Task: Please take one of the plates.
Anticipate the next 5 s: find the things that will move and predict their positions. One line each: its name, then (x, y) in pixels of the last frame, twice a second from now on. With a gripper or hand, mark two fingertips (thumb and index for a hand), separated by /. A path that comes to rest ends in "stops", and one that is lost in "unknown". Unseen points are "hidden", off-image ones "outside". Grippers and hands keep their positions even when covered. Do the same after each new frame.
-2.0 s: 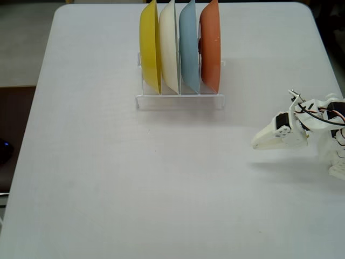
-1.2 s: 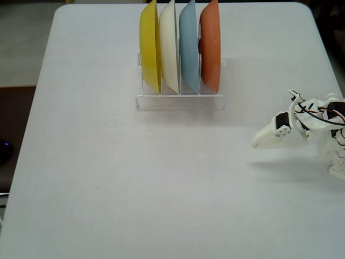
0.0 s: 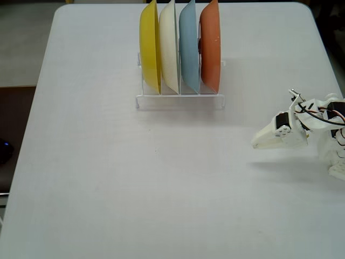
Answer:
orange plate: (211, 46) (211, 46) (211, 46) (211, 46) (211, 46) (211, 46) (211, 46) (211, 46) (213, 45) (218, 41) (224, 30)
gripper: (253, 145)/(253, 145) (253, 145)/(253, 145) (254, 143)/(254, 143) (256, 89)/(256, 89) (244, 48)/(237, 41) (235, 32)/(222, 21) (225, 30)/(210, 19) (218, 30)/(205, 21) (215, 26)/(214, 25) (223, 12)/(223, 12) outside

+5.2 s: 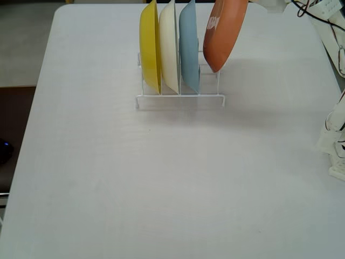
orange plate: (226, 25) (240, 23) (240, 47) (239, 72) (222, 82) (193, 79) (166, 70) (147, 68) (131, 78) (129, 80) (130, 82)
gripper: outside outside outside (249, 23)/(249, 22) (237, 25)/(237, 24) (212, 25)/(212, 25) (198, 20)/(199, 19) (184, 15)/(185, 14) (168, 32)/(168, 31) (168, 34)/(168, 33) (168, 35)/(169, 35)

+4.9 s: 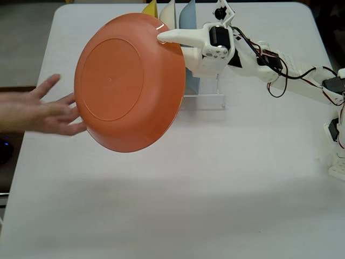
orange plate: (130, 83) (130, 79) (131, 77) (125, 80) (107, 81) (95, 81) (91, 86) (83, 110) hidden hidden hidden
human hand: (69, 110)/(89, 125) (84, 102)/(94, 118) (84, 98)/(94, 114) (77, 100)/(87, 116) (60, 101)/(71, 118) (47, 102)/(59, 120) (44, 103)/(53, 116) (38, 113)/(37, 103) outside outside outside
gripper: (168, 35)/(169, 35) (170, 33)/(170, 33) (169, 32)/(174, 25) (166, 37)/(178, 18) (183, 34)/(195, 14) (201, 38)/(207, 25) (216, 36)/(216, 36) (240, 56)/(240, 55) (250, 80)/(250, 80) (248, 109)/(248, 109) (248, 125)/(247, 125)

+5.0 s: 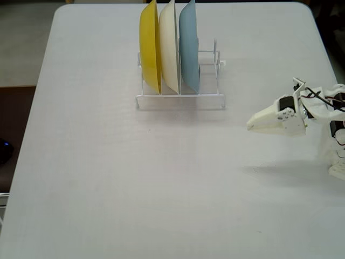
gripper: (248, 125)/(247, 125) (247, 135)/(247, 135) (249, 140)/(249, 140) (252, 143)/(252, 143) stops

